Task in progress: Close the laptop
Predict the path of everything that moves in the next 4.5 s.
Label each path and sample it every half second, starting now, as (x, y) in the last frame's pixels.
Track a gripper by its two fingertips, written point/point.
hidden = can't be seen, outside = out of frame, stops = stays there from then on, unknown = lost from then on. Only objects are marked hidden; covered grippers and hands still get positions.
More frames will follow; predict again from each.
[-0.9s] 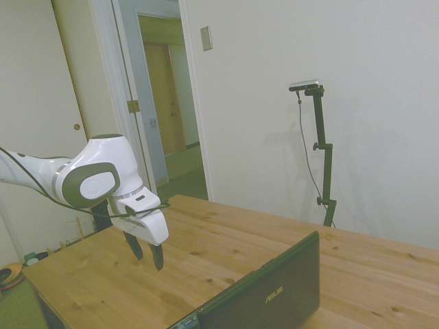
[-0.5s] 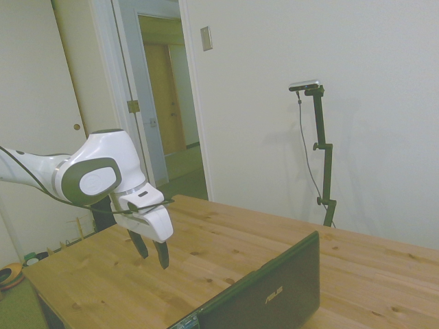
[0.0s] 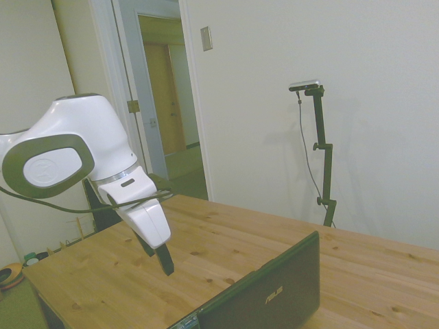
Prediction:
black ASUS laptop: (251, 300) (251, 300) (251, 300) (251, 300) (251, 300) (247, 297) (243, 293) (238, 299) (235, 310) (235, 316)
gripper: (171, 271)/(154, 254) (246, 258)/(220, 236) (293, 315)/(257, 271) outside/(307, 311) outside/(316, 303) (332, 317)/(311, 296) (290, 285)/(285, 280) (233, 264)/(233, 264) (219, 286)/(219, 286) (219, 304)/(219, 304)

